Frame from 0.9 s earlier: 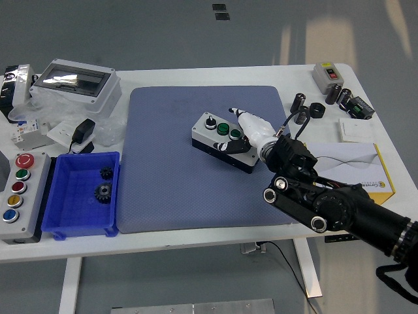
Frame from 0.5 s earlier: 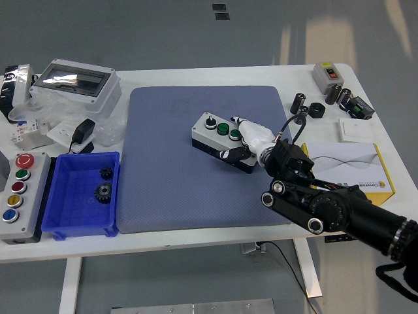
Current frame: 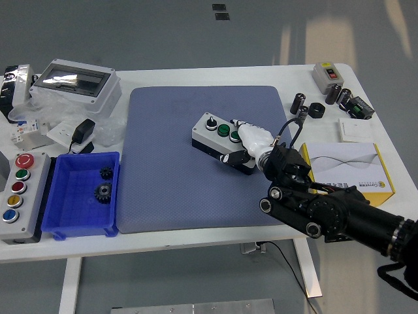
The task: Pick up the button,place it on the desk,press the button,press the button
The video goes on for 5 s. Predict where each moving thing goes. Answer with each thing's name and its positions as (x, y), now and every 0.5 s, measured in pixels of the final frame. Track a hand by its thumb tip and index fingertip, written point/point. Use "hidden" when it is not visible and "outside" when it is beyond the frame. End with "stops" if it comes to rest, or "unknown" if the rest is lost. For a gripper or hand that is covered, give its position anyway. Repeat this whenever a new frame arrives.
grey four-button control box: (226, 143) (225, 144) (221, 139) (217, 152) (234, 177) (238, 179) (241, 175) (246, 171) (249, 169) stops
white and black robot hand: (221, 158)/(231, 122) (221, 158)/(233, 120) (219, 153)/(231, 119) (216, 169)/(219, 128) (237, 194)/(227, 154) (239, 195)/(232, 156) (241, 191)/(237, 152) (244, 187)/(241, 149) (247, 180)/(239, 143) (246, 172)/(235, 138) (261, 159)/(251, 126)

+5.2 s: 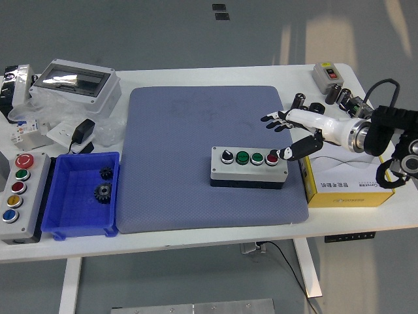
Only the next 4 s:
white and black robot hand: (271, 152)/(261, 120) (265, 167)/(251, 152) (266, 160)/(254, 157) (269, 163)/(259, 160) (270, 147)/(256, 143) (285, 91)/(274, 74) (371, 69)/(374, 48) (394, 69)/(397, 54) (394, 75)/(396, 61)

